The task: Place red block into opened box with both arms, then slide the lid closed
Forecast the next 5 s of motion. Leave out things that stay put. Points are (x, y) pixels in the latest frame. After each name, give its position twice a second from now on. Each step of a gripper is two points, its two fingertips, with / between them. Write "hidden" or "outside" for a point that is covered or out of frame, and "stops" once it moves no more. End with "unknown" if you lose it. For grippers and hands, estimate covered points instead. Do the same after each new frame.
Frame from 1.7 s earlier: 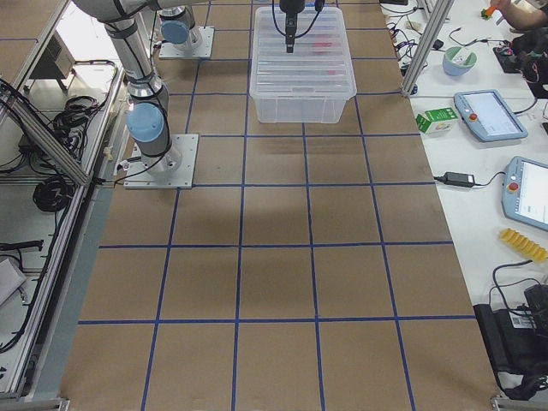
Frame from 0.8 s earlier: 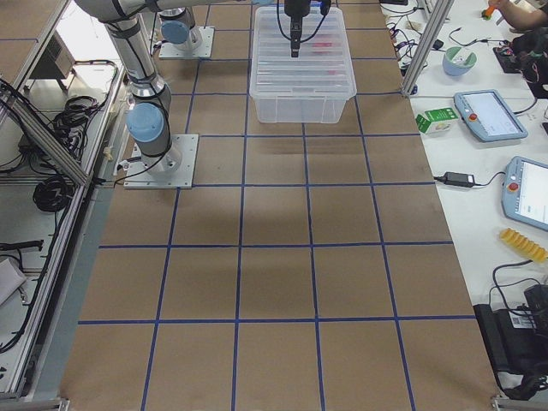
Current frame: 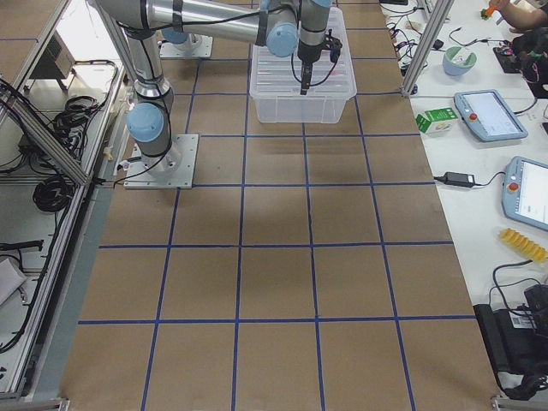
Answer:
clear plastic box lid: (302, 51) (303, 53) (303, 56) (303, 59) (304, 68) (304, 77) (304, 79) stops
right gripper: (303, 95)/(304, 92) (304, 103)/(305, 99) (305, 110)/(306, 106) (307, 118)/(307, 114) (309, 130)/(310, 126) (312, 141)/(313, 136) (314, 126)/(315, 122) (316, 111)/(317, 107) (318, 96)/(319, 92) (304, 60)/(305, 58) (301, 58)/(301, 55)

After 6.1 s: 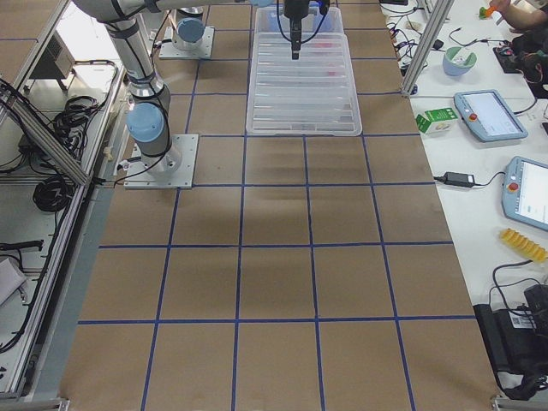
clear plastic box lid: (303, 82) (303, 82) (303, 82) (303, 82) (303, 82) (303, 82) (303, 81) (304, 79) (304, 72) (303, 61) (302, 51)
right gripper: (295, 59)/(295, 57) (296, 62)/(296, 59) (296, 65)/(296, 61) (300, 71)/(300, 67) (295, 106)/(296, 102) (290, 143)/(292, 138) (289, 159)/(290, 154) (292, 155)/(293, 151) (294, 145)/(295, 141) (296, 131)/(296, 127) (298, 117)/(299, 112)

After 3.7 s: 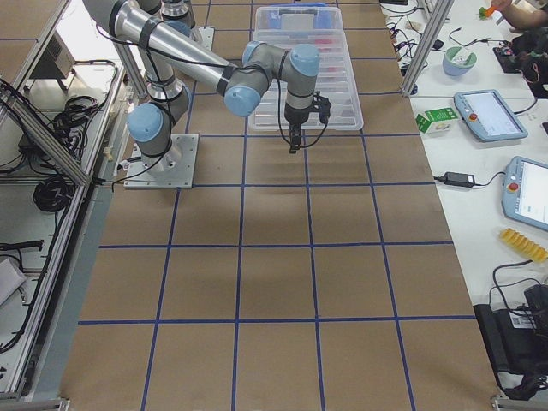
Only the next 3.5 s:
clear plastic box lid: (304, 78) (303, 67) (303, 56) (302, 51) stops
right gripper: (293, 153)/(294, 149) (295, 139)/(295, 135) (296, 125)/(297, 121) (303, 109)/(303, 105) (308, 81)/(308, 77) (305, 51)/(305, 48) stops

